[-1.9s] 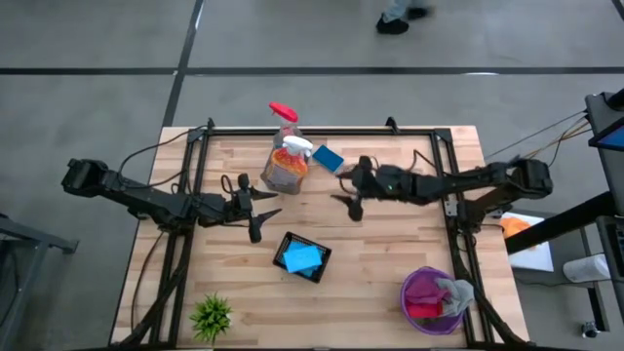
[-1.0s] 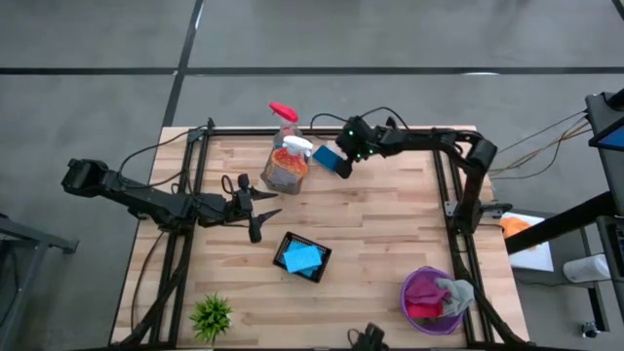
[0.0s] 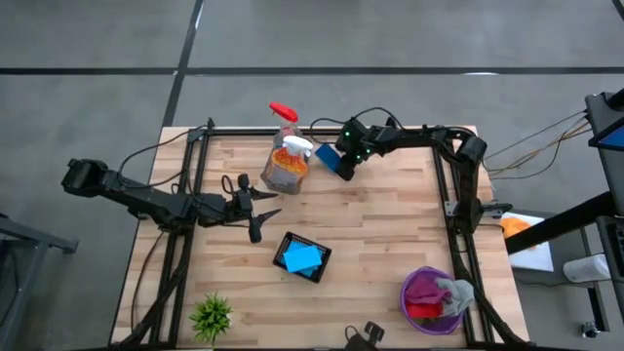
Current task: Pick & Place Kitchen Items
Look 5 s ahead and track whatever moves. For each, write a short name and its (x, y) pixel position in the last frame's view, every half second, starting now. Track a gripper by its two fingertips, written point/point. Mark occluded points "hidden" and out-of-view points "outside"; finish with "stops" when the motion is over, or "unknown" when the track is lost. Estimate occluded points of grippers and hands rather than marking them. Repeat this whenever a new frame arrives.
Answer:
dark blue sponge: (330, 157) (333, 166) (341, 183) (331, 216) (318, 233) stops
robot's right gripper: (341, 164)/(341, 163) (345, 160)/(345, 160) (358, 178)/(358, 178) (347, 219)/(347, 219) (331, 229)/(331, 229) stops

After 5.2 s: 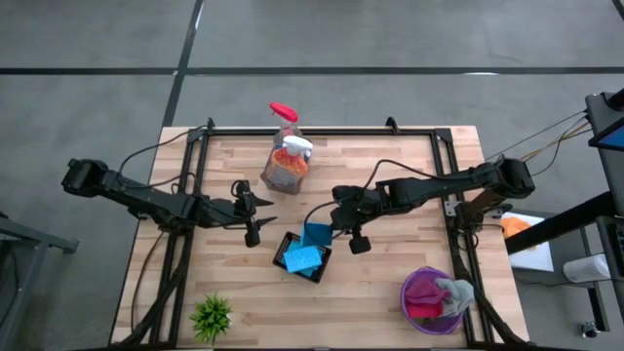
dark blue sponge: (317, 235) (322, 238) (328, 243) (320, 249) (309, 257) (304, 254) (301, 249) (297, 244) stops
robot's right gripper: (330, 229)/(330, 229) (337, 230)/(337, 230) (341, 237)/(341, 237) (333, 240)/(333, 240) (319, 250)/(319, 250) (316, 248)/(316, 248) (317, 251)/(314, 240) (320, 256)/(312, 235) (325, 262)/(314, 238) (399, 255)/(385, 231) (429, 248)/(416, 224)

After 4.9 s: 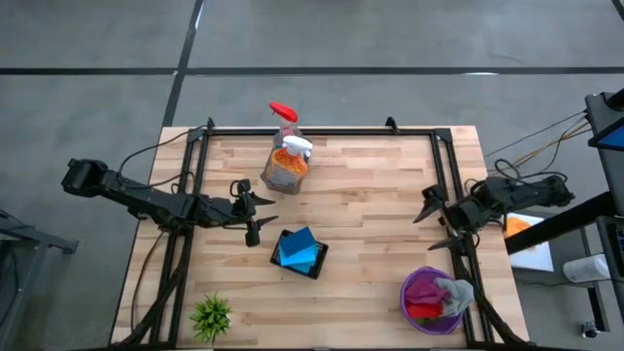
robot's left gripper: (276, 203)/(278, 217) (279, 220)/(277, 234) (247, 212)/(243, 227) stops
robot's right gripper: (426, 249)/(412, 224) (424, 253)/(410, 230) (424, 253)/(410, 230) (412, 254)/(400, 233) (397, 238)/(392, 216) stops

